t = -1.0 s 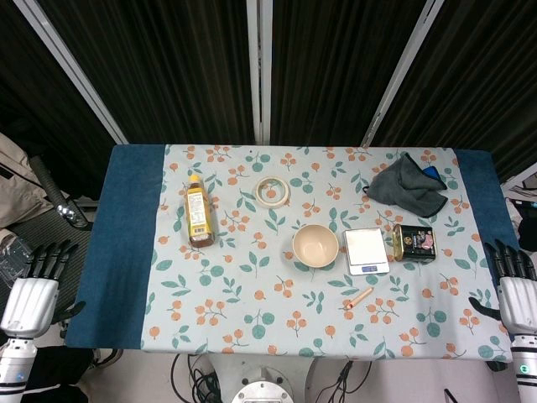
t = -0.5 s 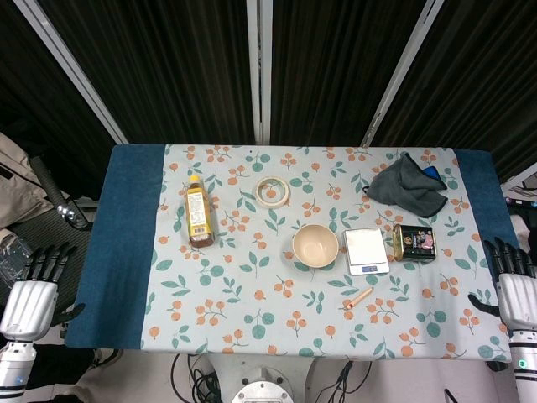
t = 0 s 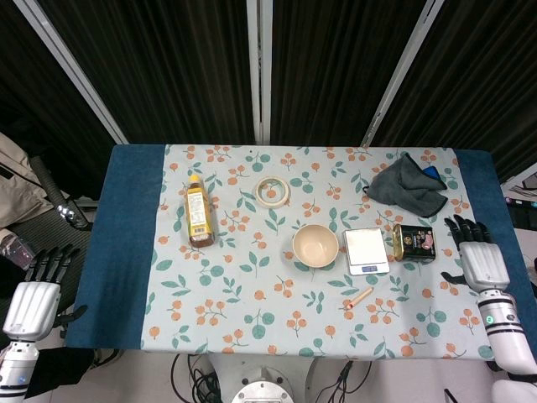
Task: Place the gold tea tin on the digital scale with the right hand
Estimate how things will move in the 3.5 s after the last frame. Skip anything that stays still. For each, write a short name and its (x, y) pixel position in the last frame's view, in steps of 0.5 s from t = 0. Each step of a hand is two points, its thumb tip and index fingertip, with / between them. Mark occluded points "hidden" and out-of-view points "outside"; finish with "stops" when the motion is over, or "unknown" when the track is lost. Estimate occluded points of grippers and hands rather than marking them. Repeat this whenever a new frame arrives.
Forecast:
black and gold tea tin: (415, 243) (415, 243) (415, 243) (415, 243) (413, 242) (399, 240) (379, 241) (370, 244)
left robot hand: (86, 306)/(80, 249) (86, 308)/(79, 251) (85, 306)/(78, 249) (84, 306)/(78, 249) (85, 306)/(79, 249) (82, 307)/(74, 249) (76, 309)/(67, 251) (75, 310)/(65, 252)
right robot hand: (441, 273)/(446, 219) (417, 265)/(410, 214) (404, 264)/(395, 216) (400, 260)/(390, 218) (399, 258)/(391, 225) (387, 257)/(377, 224) (368, 258)/(356, 223) (362, 262)/(344, 221)

